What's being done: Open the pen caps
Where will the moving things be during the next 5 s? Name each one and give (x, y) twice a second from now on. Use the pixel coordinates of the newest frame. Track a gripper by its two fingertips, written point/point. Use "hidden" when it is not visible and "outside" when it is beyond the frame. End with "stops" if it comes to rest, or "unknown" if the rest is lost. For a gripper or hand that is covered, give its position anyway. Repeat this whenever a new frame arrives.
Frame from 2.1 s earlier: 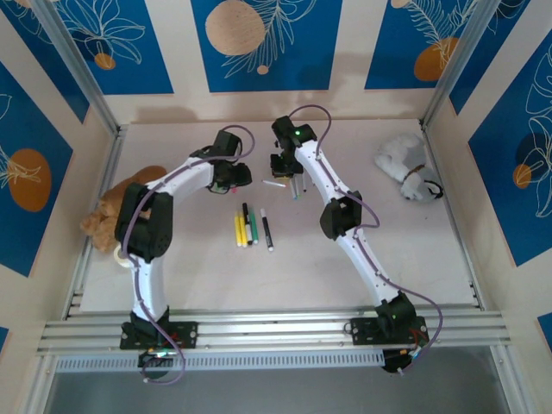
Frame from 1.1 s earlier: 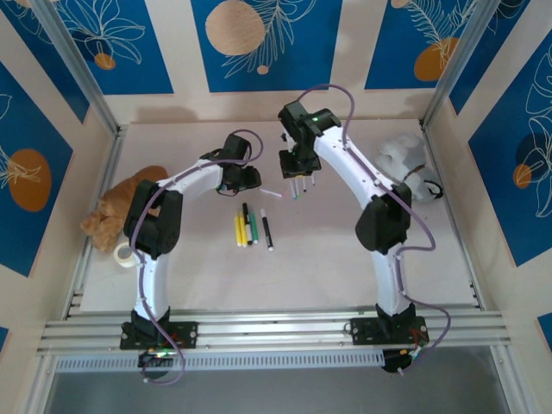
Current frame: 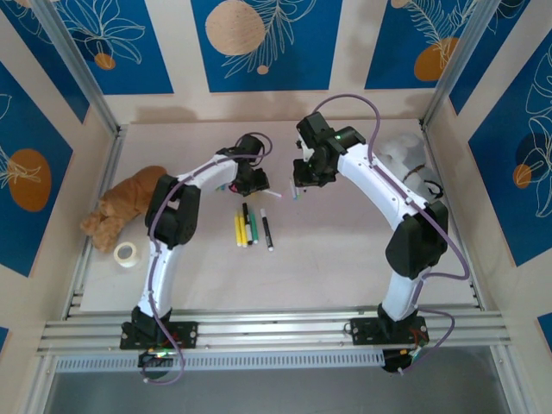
thin white pen with pink tip: (271, 192) (277, 189) (283, 186) (287, 185) hidden (285, 185) (285, 185) hidden hidden hidden hidden
black marker with white end: (267, 231) (267, 231) (267, 231) (267, 231) (267, 231) (269, 231) (275, 229) (274, 219) (270, 211) (274, 223) (285, 244)
clear cap of black marker: (263, 212) (263, 212) (263, 212) (263, 212) hidden (264, 212) (270, 210) (270, 198) hidden hidden hidden
robot's left gripper: (257, 192)/(266, 189) (264, 187)/(272, 184) (279, 175)/(286, 171) (271, 179)/(281, 175) (239, 170)/(256, 165) (232, 188)/(248, 184) (235, 192)/(250, 187) (252, 194)/(266, 188) (267, 191)/(273, 188) (273, 197)/(276, 195) (249, 173)/(252, 172)
robot's right gripper: (300, 182)/(308, 182) (301, 181)/(308, 180) (299, 185)/(306, 185) (292, 201)/(301, 200) (268, 229)/(279, 227) (268, 239)/(278, 236) (275, 235)/(275, 234) (274, 218)/(275, 218) (268, 215)/(269, 215) (272, 224)/(273, 224) (276, 274)/(277, 274)

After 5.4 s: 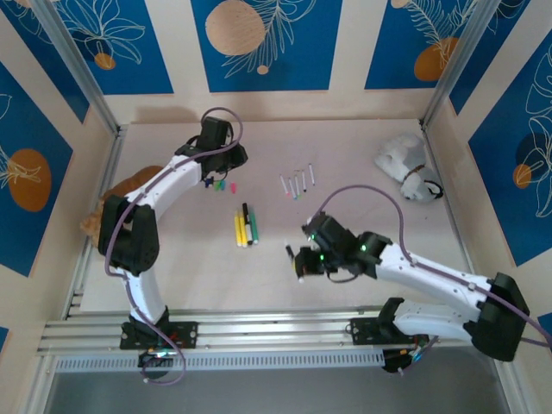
black marker with white end: (293, 261) (283, 190) (273, 183) (275, 187) (278, 190) (280, 191) stops
robot's left gripper: (239, 158)/(242, 157) (242, 170)/(245, 169) (241, 185)/(244, 185) (236, 189)/(243, 188) (236, 189)/(243, 188) (229, 159)/(238, 157) (221, 184)/(230, 181) (225, 193)/(233, 190) stops
robot's right gripper: (297, 265)/(298, 265) (285, 195)/(286, 195) (274, 186)/(274, 186) (274, 192)/(274, 192) (277, 193)/(282, 193) (276, 195)/(284, 194) (252, 222)/(259, 220) (256, 233)/(262, 232) (255, 233)/(262, 231) (255, 231)/(262, 229) (252, 230)/(259, 229)

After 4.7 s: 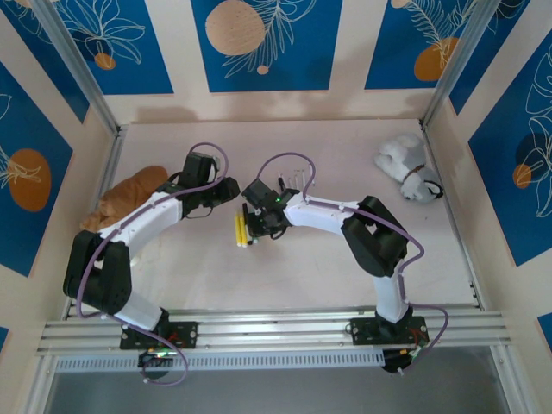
green marker: (254, 226) (256, 225) (269, 222) (278, 213) (277, 206) (271, 204) (267, 208) (277, 233) (276, 216) (275, 197) (277, 198)
robot's left gripper: (229, 193)/(236, 190) (229, 195)/(237, 191) (235, 200)/(242, 197) (248, 193)/(259, 189) (258, 190)/(269, 185) (261, 189)/(272, 183) (267, 189)/(267, 189) (242, 165)/(243, 164) (246, 171)/(247, 171) (248, 180)/(250, 179) (246, 186)/(248, 186)
robot's right gripper: (254, 230)/(261, 229) (254, 231)/(261, 230) (262, 229)/(263, 228) (281, 211)/(282, 211) (279, 214)/(280, 214) (271, 213)/(272, 213) (268, 213)/(268, 213) (278, 275)/(278, 274) (281, 216)/(282, 216) (277, 203)/(278, 203) (277, 203)/(283, 203)

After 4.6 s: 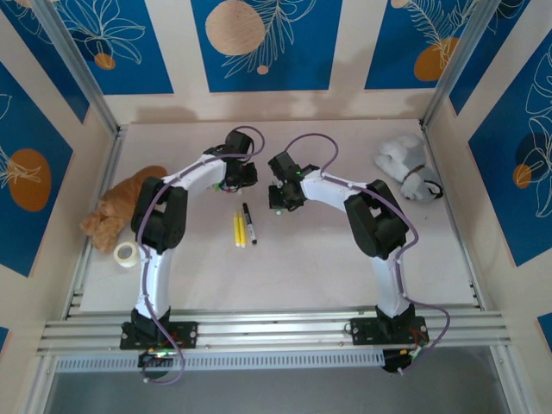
black marker cap: (245, 209) (245, 209) (245, 209) hidden hidden hidden hidden hidden hidden (247, 197) hidden
robot's left gripper: (248, 182)/(250, 182) (245, 186)/(247, 186) (240, 188)/(245, 188) (238, 186)/(244, 185) (227, 172)/(235, 169) (228, 193)/(236, 190) (225, 189)/(232, 185) (232, 192)/(239, 188) (241, 199)/(252, 195) (244, 195)/(254, 191) (247, 196)/(255, 192)
robot's right gripper: (278, 203)/(279, 203) (277, 203)/(283, 203) (277, 201)/(285, 201) (280, 203)/(288, 203) (256, 224)/(267, 221) (250, 236)/(261, 232) (257, 233)/(261, 232) (269, 229)/(270, 228) (262, 221)/(263, 221) (259, 223)/(260, 223) (255, 223)/(256, 223)

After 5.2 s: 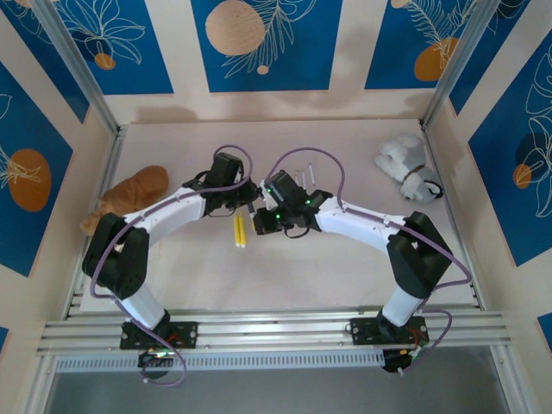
black and white marker: (253, 215) (267, 234) (287, 250) (270, 210) (268, 205) (263, 206) stops
robot's left gripper: (253, 194)/(254, 193) (251, 194)/(254, 193) (240, 172)/(243, 170) (239, 181)/(242, 180) (245, 186)/(248, 185) (246, 187)/(250, 187) (246, 190)/(251, 189) (245, 191)/(249, 190) (241, 189)/(243, 189) stops
robot's right gripper: (256, 226)/(257, 226) (271, 263)/(272, 263) (295, 257)/(296, 257) (271, 215)/(272, 214) (270, 209)/(271, 209) (268, 211)/(276, 211) (271, 211)/(277, 211) (261, 216)/(272, 214) (250, 207)/(260, 205) (253, 208)/(262, 206) (255, 213)/(264, 211)

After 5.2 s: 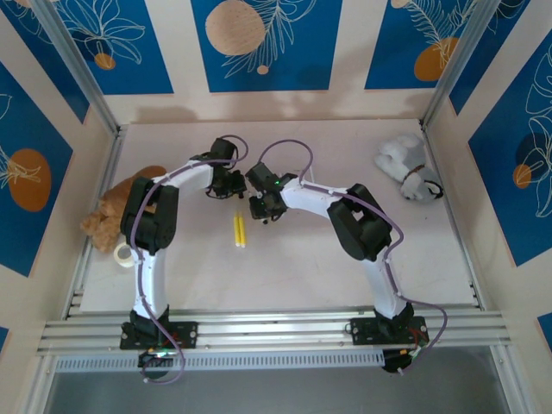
black and white marker: (261, 207) hidden hidden hidden (281, 201) stops
robot's left gripper: (238, 192)/(242, 190) (238, 191)/(242, 189) (238, 187)/(242, 185) (226, 178)/(233, 175) (212, 191)/(219, 189) (211, 197)/(218, 194) (211, 199)/(218, 196) (212, 201)/(219, 198) (210, 202)/(217, 200) (204, 201)/(212, 197) (209, 203)/(217, 198)
robot's right gripper: (258, 212)/(266, 211) (266, 209)/(272, 208) (271, 206)/(281, 204) (263, 211)/(274, 208) (244, 229)/(252, 227) (244, 234)/(252, 231) (239, 232)/(247, 230) (240, 232)/(248, 230) (241, 231)/(248, 229) (242, 234)/(249, 232) (252, 235)/(255, 234)

